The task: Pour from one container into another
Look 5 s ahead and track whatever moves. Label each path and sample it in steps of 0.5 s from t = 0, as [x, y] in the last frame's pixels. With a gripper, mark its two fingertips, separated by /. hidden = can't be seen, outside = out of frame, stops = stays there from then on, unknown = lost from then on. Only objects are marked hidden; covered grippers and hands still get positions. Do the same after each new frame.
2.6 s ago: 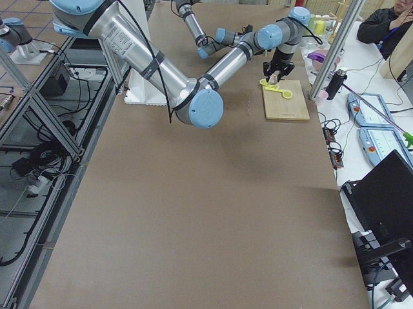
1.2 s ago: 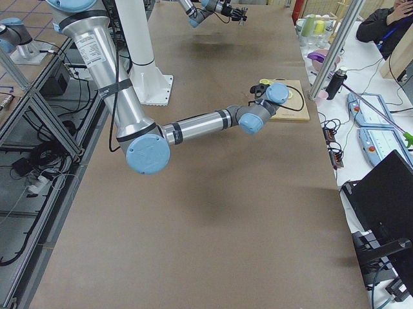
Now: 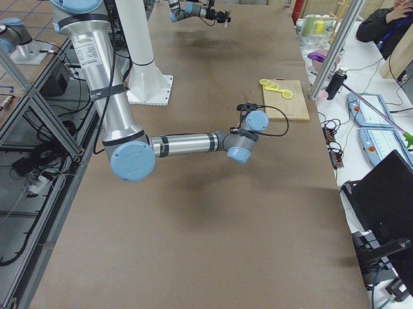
steel double jigger: [226, 19] [220, 20] [219, 23] [218, 26] stops
robot's left gripper: [230, 22]/[230, 24] [224, 24]/[224, 25] [222, 27]/[222, 28] [222, 29]/[222, 30] [222, 32]/[222, 33] [222, 32]/[222, 34] [220, 29]/[221, 35] [221, 25]/[221, 32] [221, 22]/[221, 28] [220, 18]/[220, 25] [220, 15]/[220, 21]
robot's right gripper: [238, 132]/[247, 132] [236, 133]/[245, 132] [233, 135]/[242, 135] [232, 136]/[241, 135] [230, 137]/[239, 136] [226, 139]/[235, 139] [225, 140]/[233, 140] [224, 141]/[233, 141] [224, 138]/[233, 139] [220, 137]/[236, 138] [220, 132]/[237, 133]

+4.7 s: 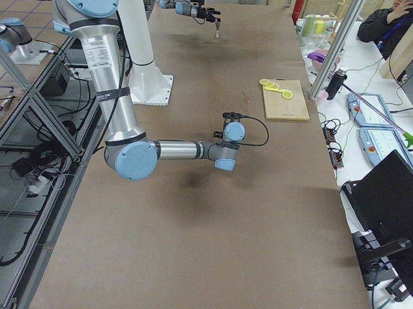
robot's left gripper: [220, 17]/[220, 23] [220, 15]/[220, 21] [220, 21]/[220, 29] [223, 28]/[221, 36] [235, 28]/[232, 37] [250, 25]/[249, 33] [254, 15]/[255, 21] [253, 1]/[251, 7] outside outside outside
robot's right gripper: [220, 136]/[236, 137] [221, 128]/[237, 130] [233, 117]/[250, 119] [259, 111]/[276, 117] [275, 119]/[289, 130] [275, 140]/[285, 154] [266, 159]/[272, 176] [254, 173]/[262, 193] [250, 183]/[261, 203] [253, 188]/[265, 208] [252, 188]/[264, 208]

